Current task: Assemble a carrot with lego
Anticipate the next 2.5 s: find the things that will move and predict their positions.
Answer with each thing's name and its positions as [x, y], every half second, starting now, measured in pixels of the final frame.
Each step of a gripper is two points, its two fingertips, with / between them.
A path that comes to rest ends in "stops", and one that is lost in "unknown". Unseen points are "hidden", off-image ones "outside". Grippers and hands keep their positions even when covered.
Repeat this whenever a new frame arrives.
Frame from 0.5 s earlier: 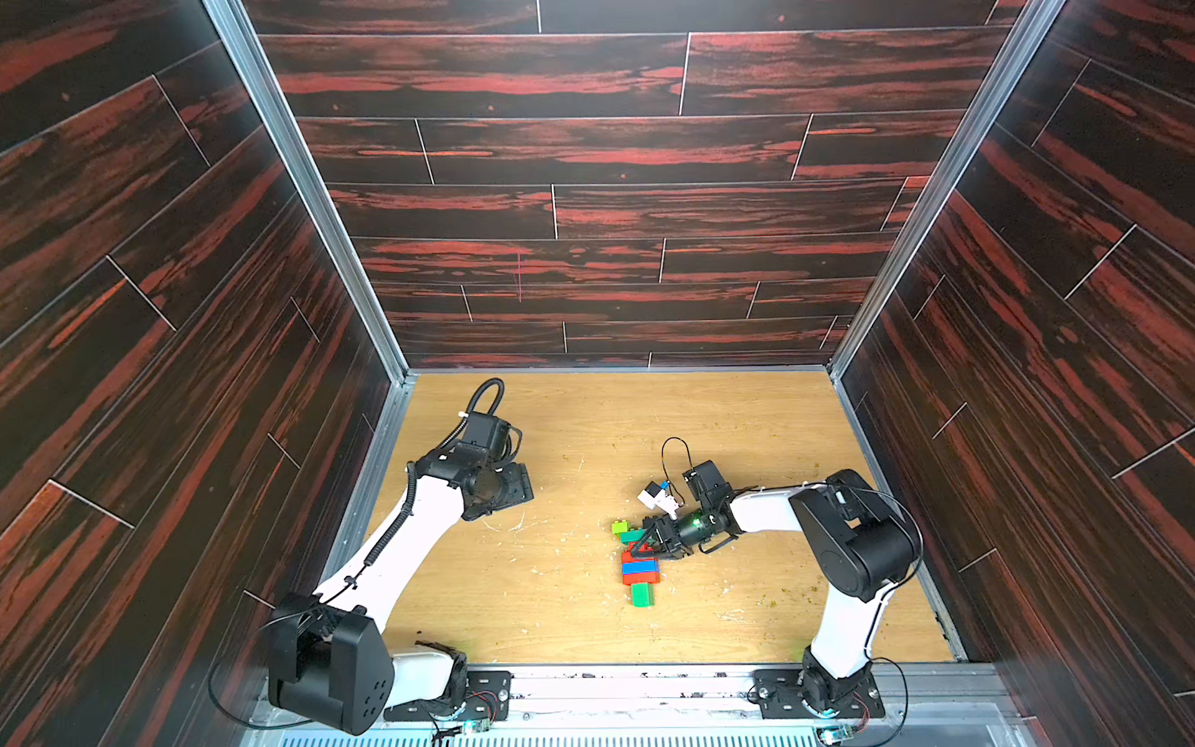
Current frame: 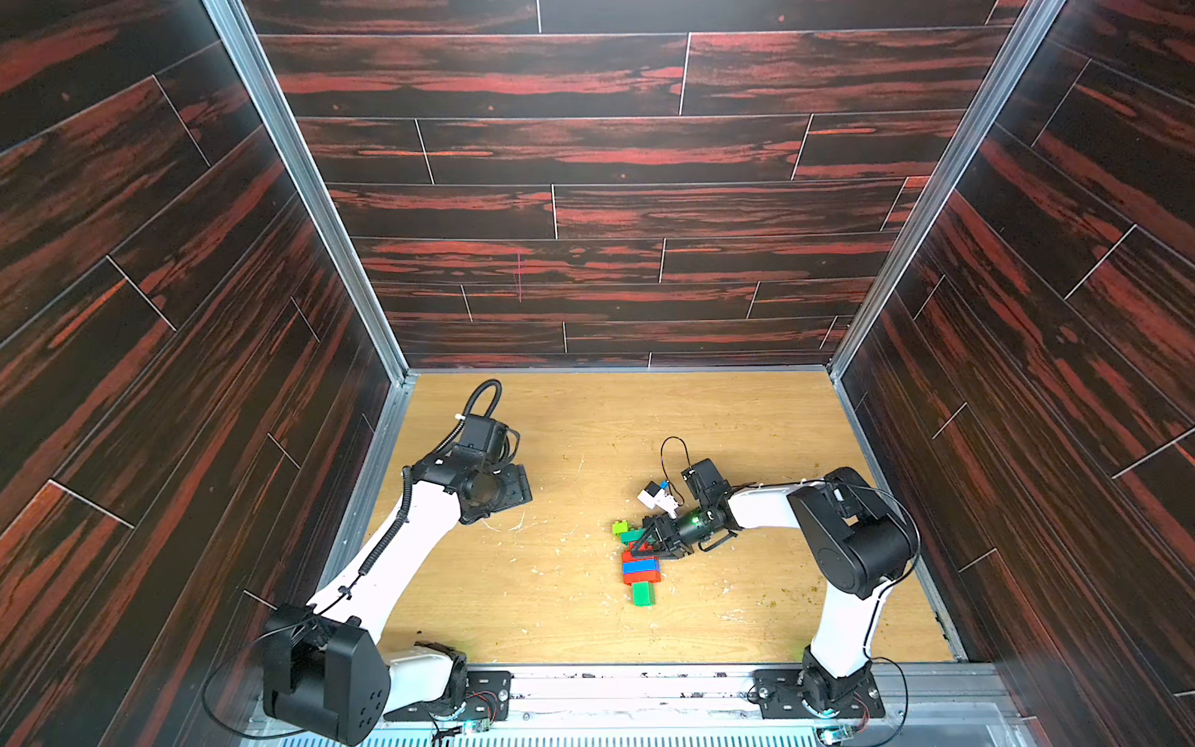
robot's left gripper: [489, 502]/[525, 490] [487, 503]/[522, 491] [483, 507]/[519, 495] [447, 502]/[497, 488] [423, 497]/[470, 484] [424, 487]/[468, 472]
robot's right gripper: [632, 553]/[638, 556] [633, 553]/[643, 557] [639, 548]/[656, 551] [664, 513]/[689, 513] [729, 464]/[766, 463] [753, 478]/[793, 474]

